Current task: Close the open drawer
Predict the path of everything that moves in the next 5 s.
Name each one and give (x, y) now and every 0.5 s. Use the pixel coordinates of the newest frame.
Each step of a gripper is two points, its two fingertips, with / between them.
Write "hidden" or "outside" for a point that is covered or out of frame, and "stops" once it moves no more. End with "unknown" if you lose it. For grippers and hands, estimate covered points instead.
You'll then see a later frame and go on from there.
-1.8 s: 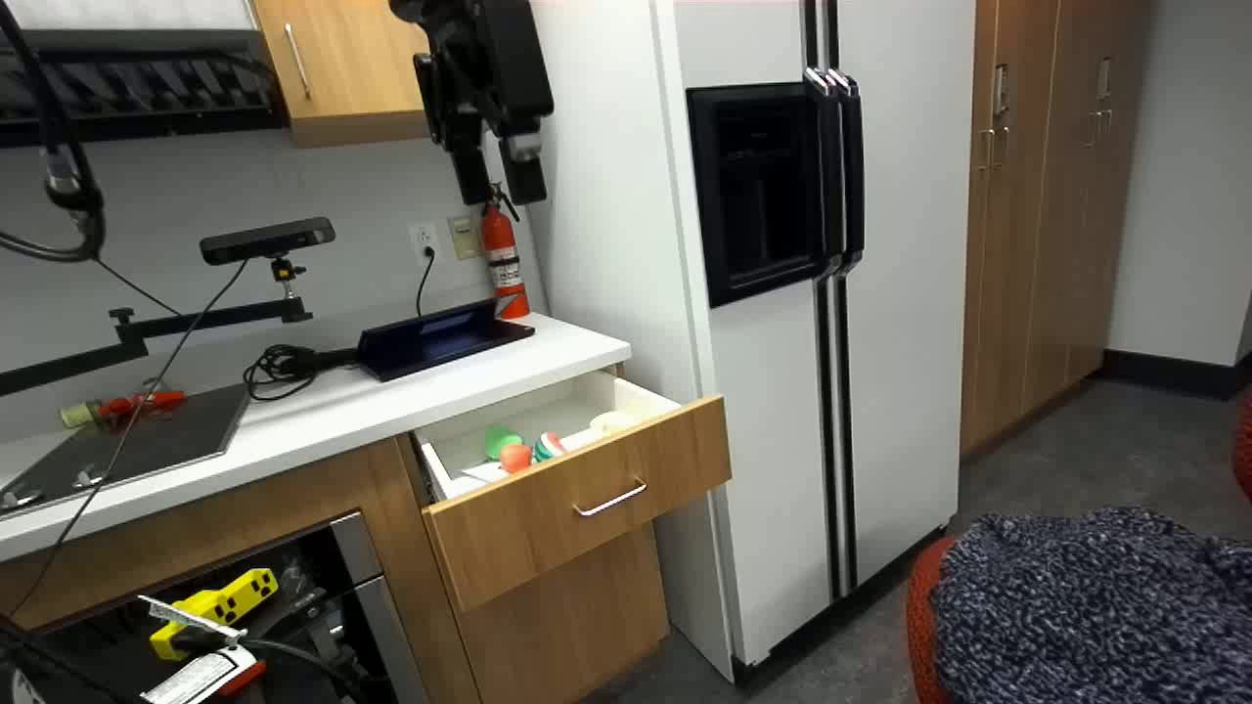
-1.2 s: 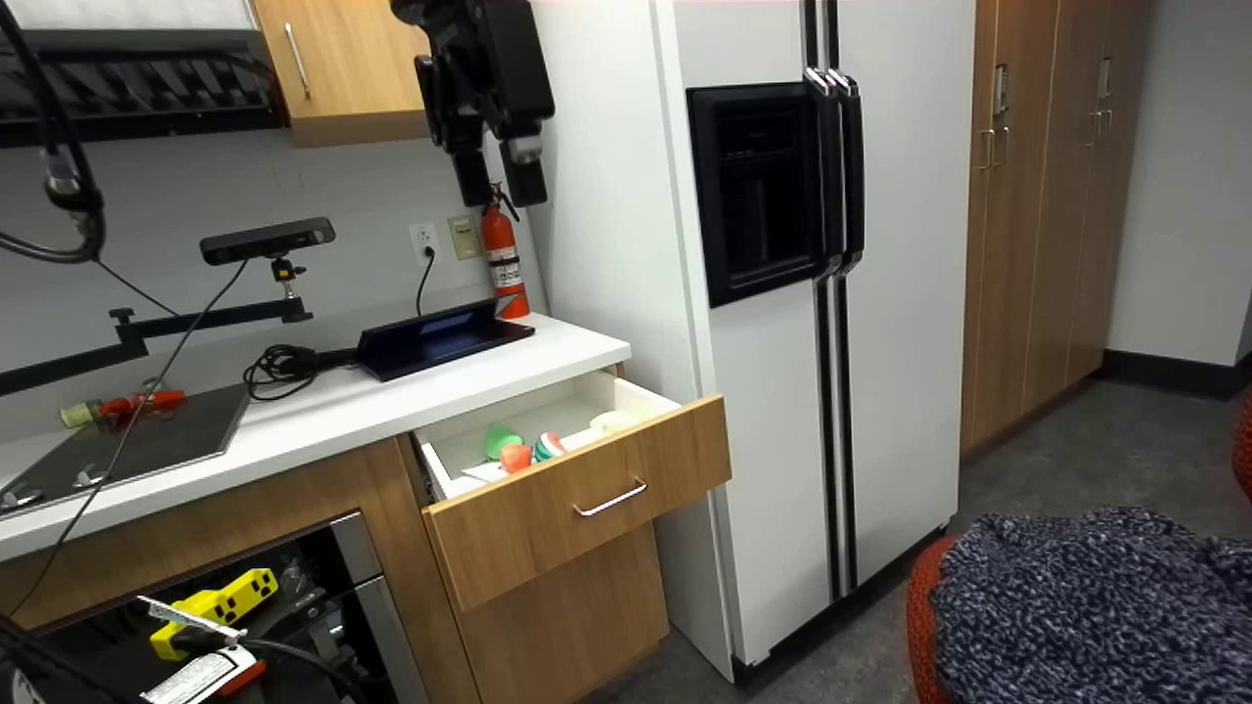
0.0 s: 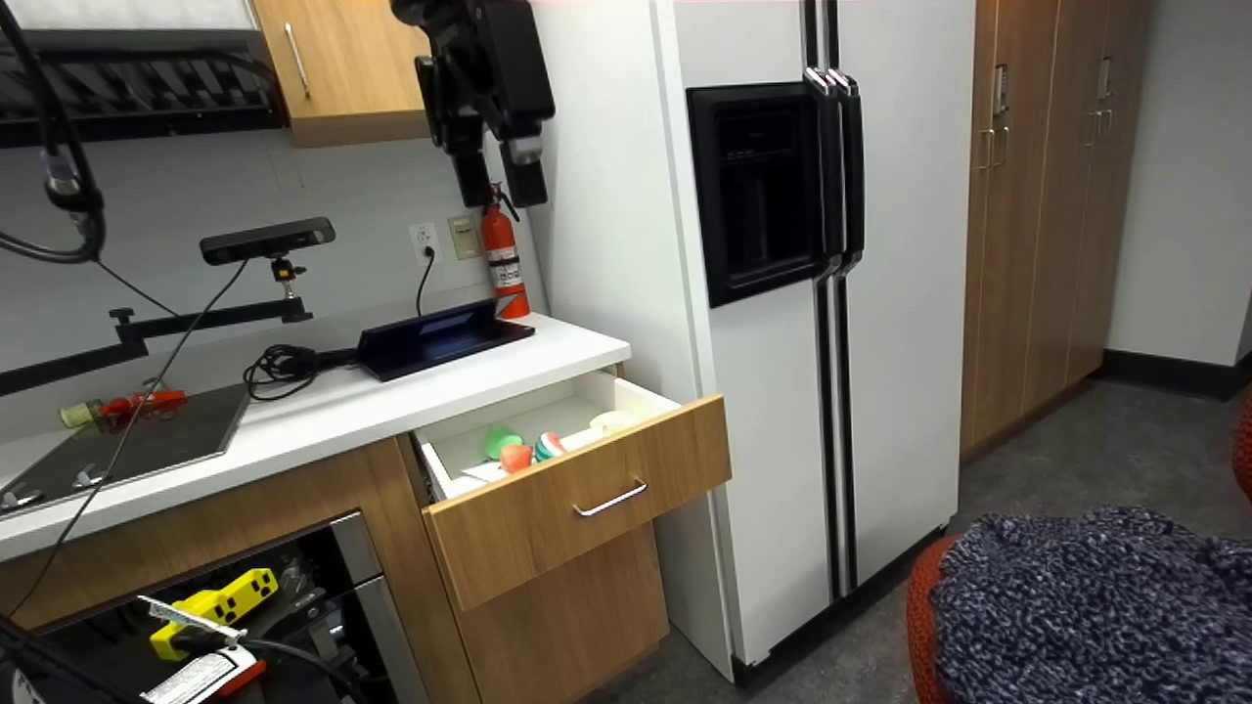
gripper: (530, 204)/(483, 206) (530, 204)/(483, 206) (530, 204)/(483, 206) (530, 204)/(483, 206) (530, 204)/(483, 206) (530, 204)/(483, 206) (530, 204)/(483, 206) (474, 146)/(438, 164) (471, 149)/(437, 168) (472, 149)/(437, 169) (523, 209)/(484, 220)

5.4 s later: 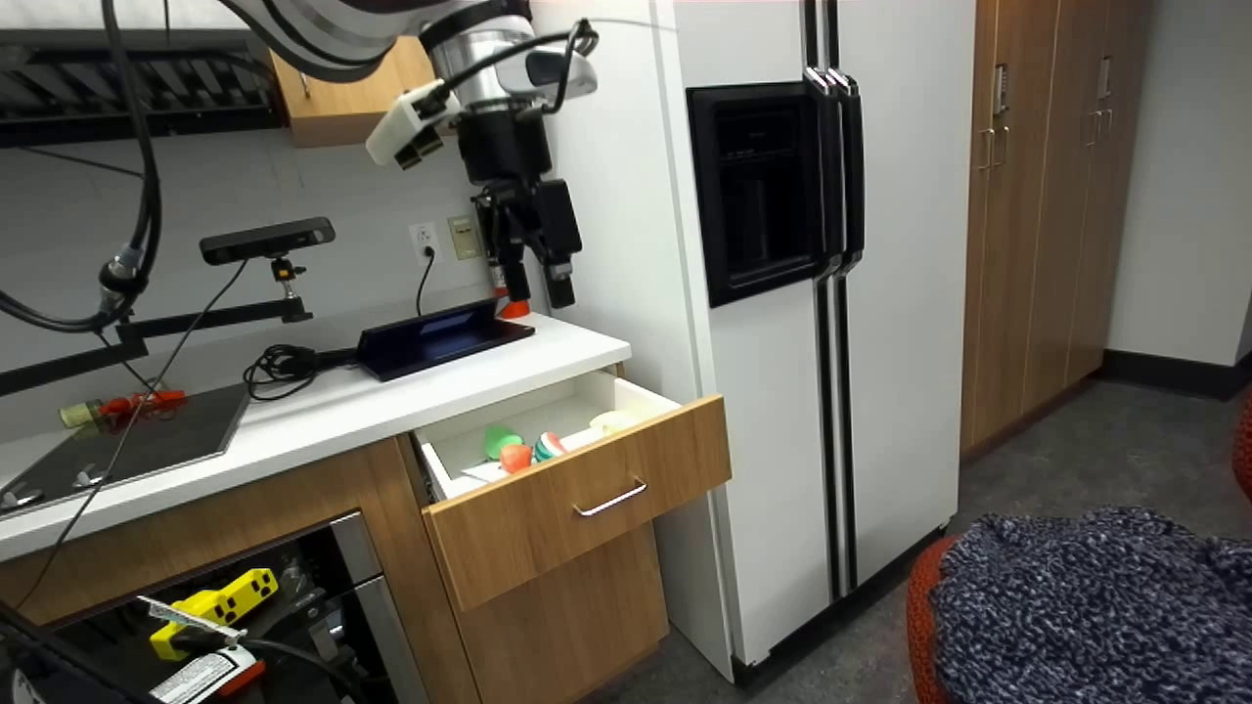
wooden drawer with metal handle: (567, 481) (567, 481) (567, 481) (567, 481) (567, 481) (567, 481) (567, 481) (566, 480) (559, 472) (546, 460) (538, 452)
gripper: (564, 305)/(524, 300) (568, 319)/(528, 313) (578, 379)/(538, 367) (623, 439)/(579, 420) (633, 443)/(590, 422) (640, 458)/(596, 436) (660, 494)/(620, 471) (642, 480)/(627, 471) (607, 452)/(606, 452) (571, 413)/(571, 413) (553, 407)/(552, 406)

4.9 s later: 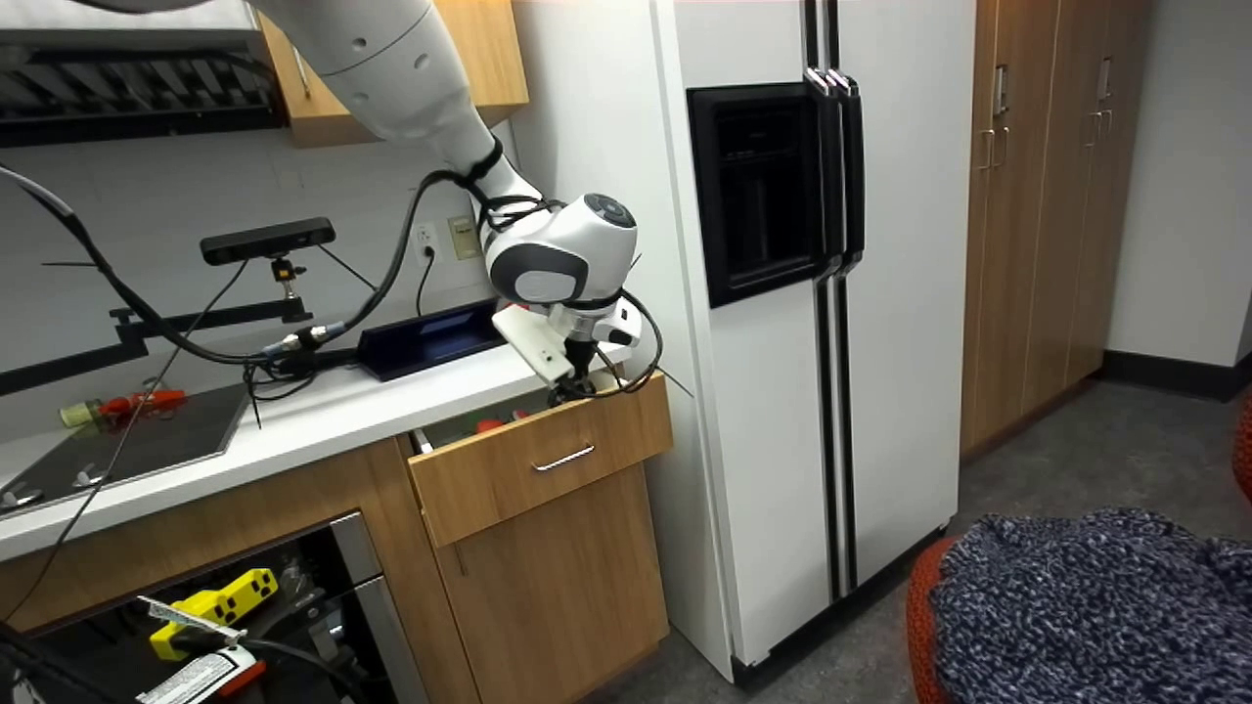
wooden drawer with metal handle: (538, 452) (538, 452) (538, 452) (538, 452) (538, 452) (533, 448) (524, 440) stops
gripper: (554, 405)/(554, 405) (545, 423)/(545, 423) (546, 454)/(545, 454) (546, 454)/(545, 454) (544, 454)/(543, 453) (543, 451)/(543, 450) (526, 430)/(526, 430) (519, 414)/(519, 414) (527, 391)/(526, 391) (504, 354)/(504, 354) (487, 320)/(479, 319)

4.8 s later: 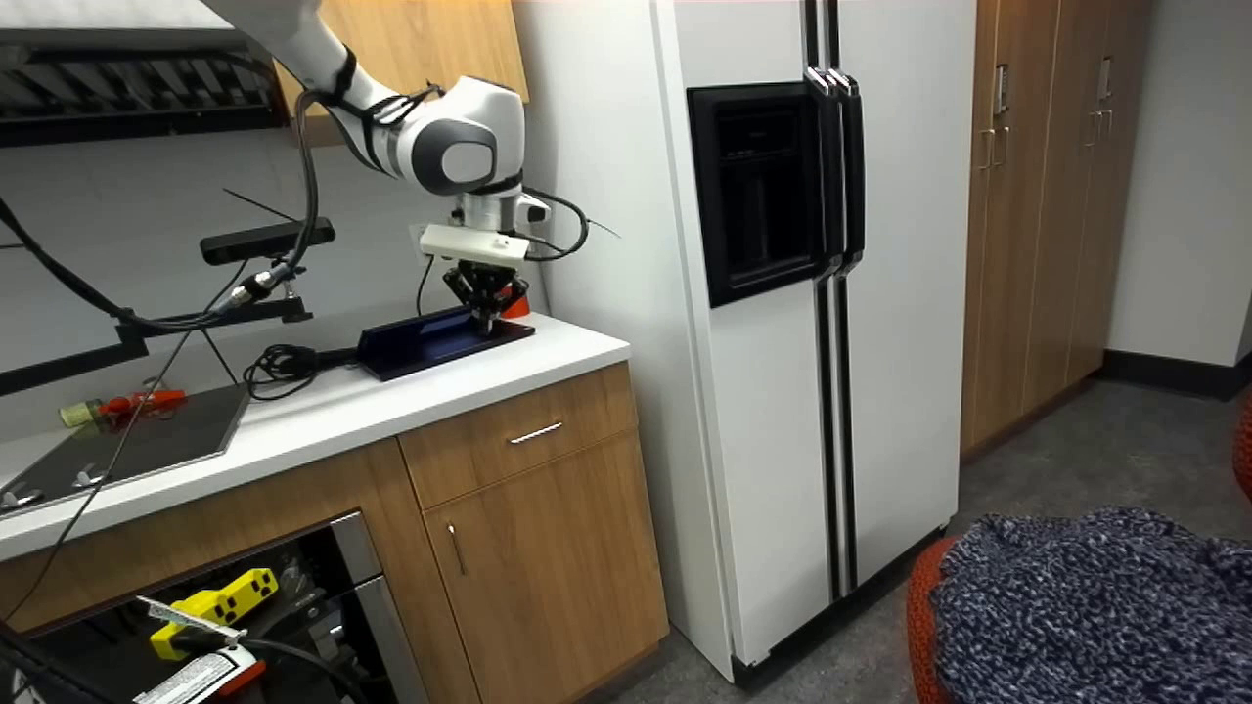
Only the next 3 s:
gripper: (488, 330)/(487, 330) (493, 314)/(466, 312) (510, 306)/(456, 304) stops

